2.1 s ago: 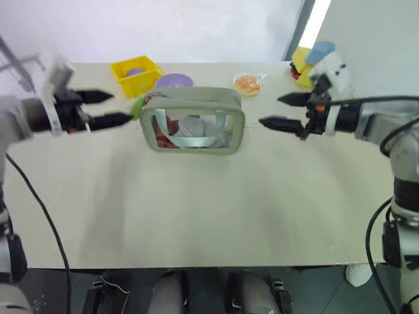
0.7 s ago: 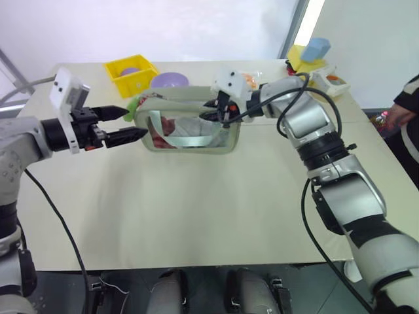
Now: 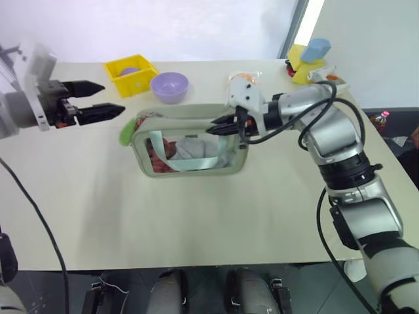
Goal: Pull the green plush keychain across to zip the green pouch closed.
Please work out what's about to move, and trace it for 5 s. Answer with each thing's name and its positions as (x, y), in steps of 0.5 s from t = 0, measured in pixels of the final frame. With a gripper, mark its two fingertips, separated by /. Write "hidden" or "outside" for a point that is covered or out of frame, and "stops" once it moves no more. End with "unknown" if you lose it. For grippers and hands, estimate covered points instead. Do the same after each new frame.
green plush keychain: (128, 132) (120, 135) (122, 130) (122, 138) (123, 137) (125, 134) (132, 118) (145, 110) (158, 114) (170, 117) (171, 116)
left gripper: (105, 88)/(126, 109) (111, 103)/(130, 124) (88, 107)/(108, 125) (108, 120)/(122, 137) (94, 108)/(114, 129) (112, 125)/(123, 140) (126, 118)/(131, 126) (130, 113)/(136, 125) (131, 121)/(140, 142) (133, 130)/(143, 153) (135, 136)/(139, 142)
right gripper: (210, 122)/(205, 131) (203, 135)/(198, 149) (219, 132)/(214, 160) (219, 145)/(215, 153) (220, 143)/(217, 150) (221, 141)/(218, 149) (221, 139)/(218, 147) (220, 138)/(217, 146) (218, 137)/(215, 145) (217, 136)/(214, 145) (216, 133)/(214, 150)

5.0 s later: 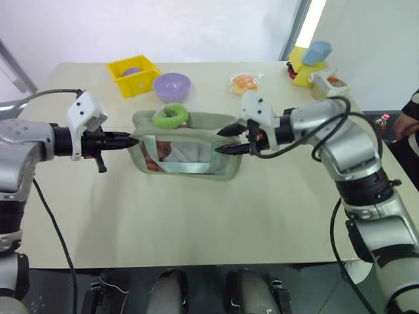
green zippered pouch: (185, 145) (190, 145) (193, 145) (195, 145) (209, 136) (194, 147) (185, 150) (187, 149) stops
green plush keychain: (171, 116) (174, 119) (182, 118) (191, 116) (209, 96) (189, 111) (179, 125) (174, 123) (175, 123) (177, 122) (203, 114)
left gripper: (135, 136)/(139, 142) (139, 137)/(143, 144) (141, 137)/(146, 144) (143, 137)/(149, 144) (150, 134)/(155, 141) (140, 148)/(145, 154) (131, 147)/(136, 153) (133, 142)/(138, 148) stops
right gripper: (216, 133)/(214, 150) (173, 80)/(165, 99) (182, 97)/(178, 111) (194, 104)/(194, 113) (214, 88)/(213, 97) (194, 103)/(192, 112) (185, 109)/(181, 125) (182, 108)/(180, 112) (179, 107)/(176, 117) (179, 106)/(176, 119) (207, 102)/(205, 106)

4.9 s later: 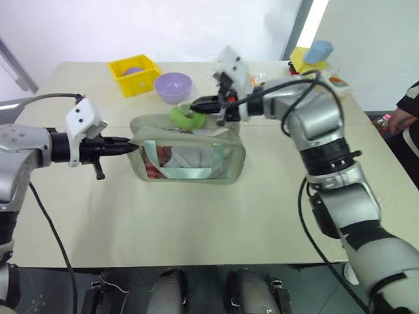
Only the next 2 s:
green plush keychain: (188, 116) (261, 103) (267, 128) (257, 153) (251, 163)
left gripper: (134, 141)/(139, 147) (134, 141)/(139, 147) (134, 141)/(142, 152) (132, 142)/(144, 159) (119, 136)/(136, 160)
right gripper: (191, 103)/(189, 108) (270, 96)/(267, 99) (280, 120)/(272, 128) (276, 141)/(261, 156) (279, 145)/(261, 166)

